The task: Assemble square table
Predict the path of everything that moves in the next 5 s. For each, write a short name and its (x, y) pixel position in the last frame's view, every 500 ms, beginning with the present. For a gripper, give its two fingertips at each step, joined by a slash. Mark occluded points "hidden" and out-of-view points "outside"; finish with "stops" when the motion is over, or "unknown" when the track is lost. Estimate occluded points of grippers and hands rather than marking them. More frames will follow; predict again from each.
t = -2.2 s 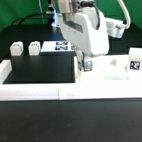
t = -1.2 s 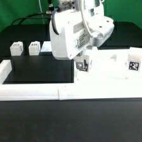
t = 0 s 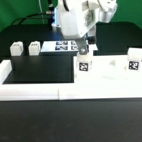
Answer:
white square tabletop: (107, 72) (107, 72) (107, 72) (107, 72) (107, 72) (107, 72) (107, 72) (107, 72) (108, 72) (108, 72) (101, 69)
white tagged table leg: (85, 65) (85, 65) (85, 65) (85, 65) (85, 65) (85, 65) (85, 65) (85, 65) (86, 65) (85, 65) (79, 62)
white tagged table leg: (134, 63) (134, 63) (134, 63) (134, 63) (134, 63) (134, 63) (134, 63) (134, 63) (135, 63) (134, 63) (127, 60)
gripper: (91, 44)/(85, 53) (91, 45)/(86, 53) (88, 44)/(89, 50) (82, 46)/(96, 49) (72, 50)/(99, 48) (68, 54)/(95, 52) (64, 73)/(89, 72) (66, 75)/(88, 75) (75, 75)/(77, 75) (75, 75)/(77, 75) (69, 72)/(71, 72)

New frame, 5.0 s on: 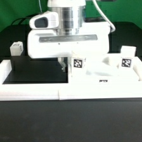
white square tabletop: (101, 69) (93, 67) (88, 63) (81, 62) (85, 62) (87, 63) (89, 66) (84, 69) (78, 70) (77, 70) (85, 71)
white tagged table leg: (79, 62) (80, 59) (88, 57) (92, 54) (104, 53) hidden hidden hidden hidden hidden hidden
white tagged table leg: (127, 60) (120, 54) (116, 48) (106, 44) (104, 42) hidden hidden hidden (70, 44) (63, 45) (63, 47)
gripper: (69, 72)/(71, 72) (61, 72)/(63, 71) (65, 72)/(66, 72) (67, 73)/(68, 72) (86, 75)/(86, 74) (85, 75)/(85, 75) (108, 79)/(107, 78) (105, 79)/(104, 78) (105, 77)/(103, 77) (112, 75)/(110, 75) (110, 75)/(108, 75)

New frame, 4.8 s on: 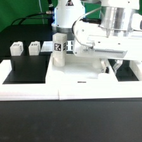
white square tabletop: (81, 70) (92, 71) (99, 68) (98, 71) (96, 71) stops
white tagged table leg: (59, 47) (68, 48) (78, 42) (74, 48) (74, 49) stops
gripper: (110, 75)/(108, 75) (117, 75)/(115, 75) (128, 74)/(126, 73) (127, 75)/(113, 72) (126, 77)/(102, 71) (126, 77)/(102, 72) (119, 49)/(94, 40) (82, 40)/(62, 29) (80, 40)/(65, 29) (42, 37)/(42, 27) (33, 41)/(43, 33)

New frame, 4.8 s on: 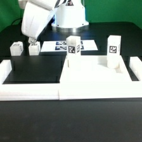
white tagged table leg: (35, 48) (35, 48) (35, 48) (35, 48) (35, 48) (35, 48) (35, 48) (35, 48) (36, 44) (35, 33) (35, 29)
gripper: (33, 42)/(41, 32) (27, 42)/(43, 36) (17, 44)/(38, 42) (18, 41)/(39, 41) (20, 44)/(40, 44) (24, 46)/(43, 45) (25, 50)/(44, 49) (31, 50)/(39, 49) (31, 48)/(39, 48) (28, 25)/(38, 25) (30, 24)/(42, 23)

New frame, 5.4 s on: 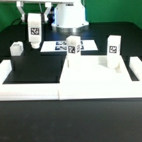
white square tabletop: (95, 71) (95, 71) (95, 71) (95, 71) (95, 71) (96, 72) (97, 72) (98, 72) stops
white tagged table leg: (35, 30) (75, 45) (84, 48) (103, 49) (118, 52) (121, 57) (123, 61) (125, 61) stops
gripper: (29, 23)/(41, 23) (67, 38)/(80, 39) (67, 41)/(80, 41) (98, 35)/(111, 34) (114, 45)/(127, 44) (114, 49)/(127, 48) (116, 54)/(129, 53) (115, 54)/(135, 52) (111, 55)/(139, 52) (112, 52)/(141, 48) (111, 56)/(141, 51)

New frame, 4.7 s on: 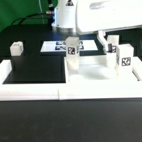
white square tabletop: (98, 72) (98, 72) (98, 72) (101, 72) (104, 71) (105, 71) (105, 71) (105, 71) (107, 70) (108, 71) (109, 72)
white tagged table leg: (112, 48) (112, 48) (112, 48) (115, 48) (116, 47) (117, 47) (117, 47) (118, 47) (119, 47) (121, 48) (123, 48)
white tagged table leg: (73, 50) (73, 50) (73, 50) (75, 50) (76, 50) (78, 50) (78, 50) (78, 50) (80, 49) (82, 50) (83, 50)
white tagged table leg: (125, 61) (125, 61) (125, 61) (126, 61) (128, 60) (129, 60) (132, 60) (132, 60) (134, 60) (134, 61) (134, 62)
gripper: (112, 52)/(141, 48) (112, 58)/(140, 53) (114, 60)/(138, 56) (120, 59)/(132, 57) (125, 57)/(137, 59) (127, 57)/(139, 60) (123, 55)/outside (121, 59)/outside (128, 58)/outside (128, 58)/(140, 60) (129, 59)/(136, 62)

